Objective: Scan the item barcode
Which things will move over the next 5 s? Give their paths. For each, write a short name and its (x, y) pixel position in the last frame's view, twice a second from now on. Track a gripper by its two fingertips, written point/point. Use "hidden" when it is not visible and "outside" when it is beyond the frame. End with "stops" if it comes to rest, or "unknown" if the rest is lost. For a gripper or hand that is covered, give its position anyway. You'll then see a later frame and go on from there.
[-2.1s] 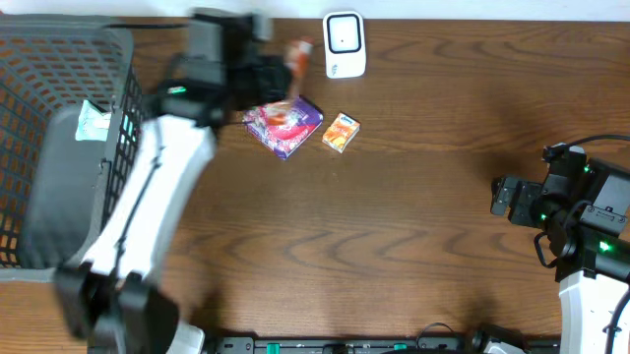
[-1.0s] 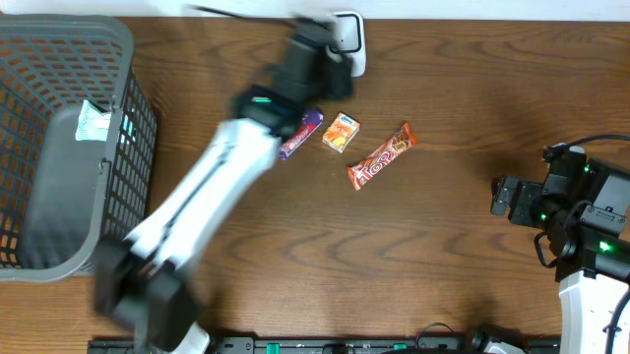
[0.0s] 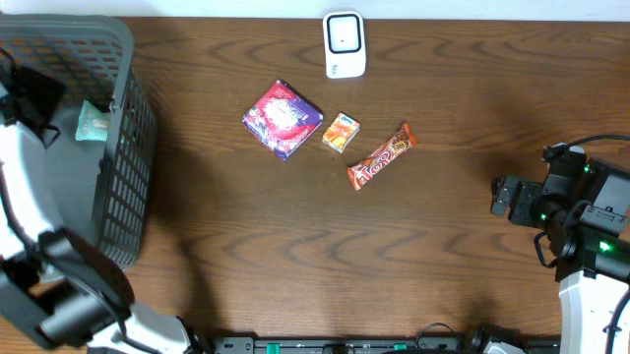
teal packet: (100, 122) (100, 124) (100, 126) (47, 104) (104, 66) (264, 87) (313, 120) (330, 152) (340, 171) stops
robot's left gripper: (25, 138)/(48, 92) (82, 135)/(102, 96) (97, 141)/(108, 123) (56, 125)/(58, 121) (76, 56)/(79, 52) (276, 74)/(281, 73) (335, 135)/(339, 135) (320, 135)/(340, 136) (189, 61)/(240, 50) (62, 97)/(113, 64) (36, 110)/(85, 71)

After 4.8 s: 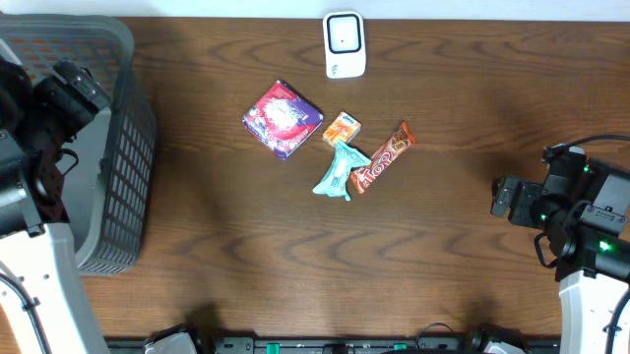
red-orange candy bar: (383, 157) (383, 157) (383, 157) (383, 157) (383, 157) (383, 158) (383, 158) (374, 144) (362, 127) (350, 109) (317, 144)
robot's right gripper: (496, 182)/(548, 192) (496, 182)/(549, 193) (503, 112)/(542, 127) (435, 108)/(463, 123) (402, 113)/(443, 129) (389, 123)/(410, 138) (378, 153)/(394, 167) (386, 157)/(386, 157) (385, 95)/(385, 95) (345, 116)/(345, 116) (326, 120)/(329, 120)

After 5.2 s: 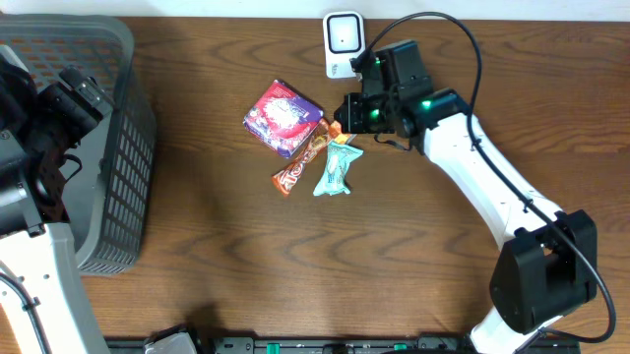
red-orange candy bar: (303, 158) (299, 161) (297, 161) (295, 161) (292, 160) (293, 162) (301, 171) (321, 176) (324, 174) (327, 173) (331, 143)
robot's right gripper: (336, 114)/(336, 114) (326, 105)/(351, 109) (287, 149)/(307, 152) (284, 158)/(301, 163) (279, 163)/(299, 169) (274, 170)/(290, 174) (303, 172)/(318, 176) (317, 177)/(331, 178) (298, 178)/(315, 177) (314, 178)/(314, 178) (333, 150)/(333, 150)

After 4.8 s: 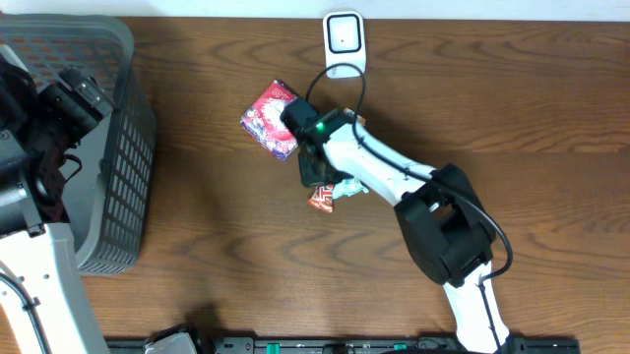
red-orange candy bar: (329, 172) (334, 99) (334, 42) (367, 46) (450, 62) (558, 122) (588, 141) stops
robot's right gripper: (326, 178)/(326, 178) (345, 89)/(345, 89) (335, 17)/(335, 17) (352, 25)/(352, 25) (450, 45)/(450, 45) (573, 109)/(583, 117) (561, 105)/(585, 134) (422, 105)/(452, 124) (370, 163)/(378, 163) (361, 160)/(361, 160) (350, 164)/(350, 164)

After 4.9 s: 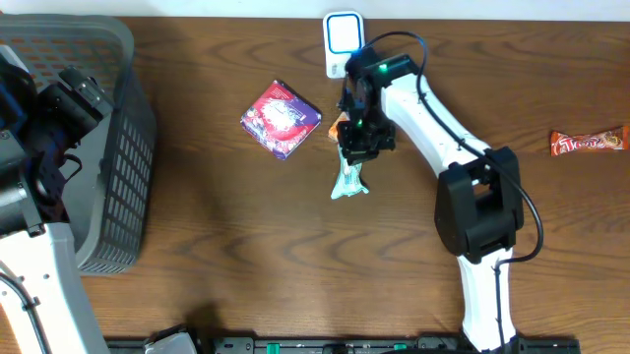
teal packet: (351, 170) (358, 173) (360, 172) (360, 171) (354, 173) (347, 148) (368, 111) (409, 78) (450, 46) (533, 87) (583, 121)
robot's right gripper: (350, 162)/(350, 162) (364, 175)/(364, 175) (359, 132)/(379, 131) (357, 156)/(391, 149) (345, 189)/(366, 181) (351, 177)/(352, 177) (320, 61)/(322, 61) (319, 26)/(321, 26) (395, 29)/(396, 29) (545, 93)/(572, 114) (513, 86)/(543, 116)

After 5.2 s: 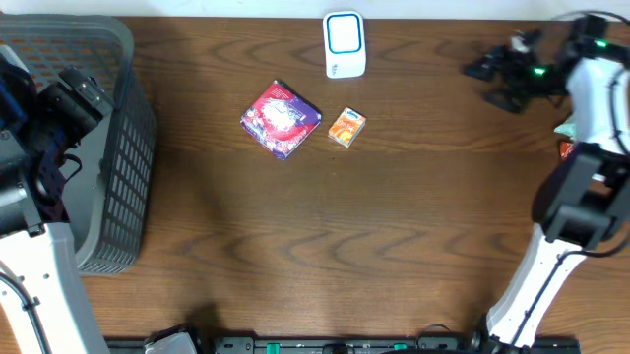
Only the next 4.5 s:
small orange pack: (346, 127) (346, 127) (346, 127) (347, 128) (351, 130) (357, 132) (363, 140) (369, 148) (383, 77) hidden
robot's right gripper: (457, 67)/(476, 91) (356, 105)/(382, 113) (353, 126)/(376, 134) (343, 129)/(360, 138) (355, 140)/(355, 140) (361, 138)/(361, 138) (367, 164)/(367, 164) (375, 153)/(375, 153) (376, 50)/(376, 50) (362, 22)/(362, 22)

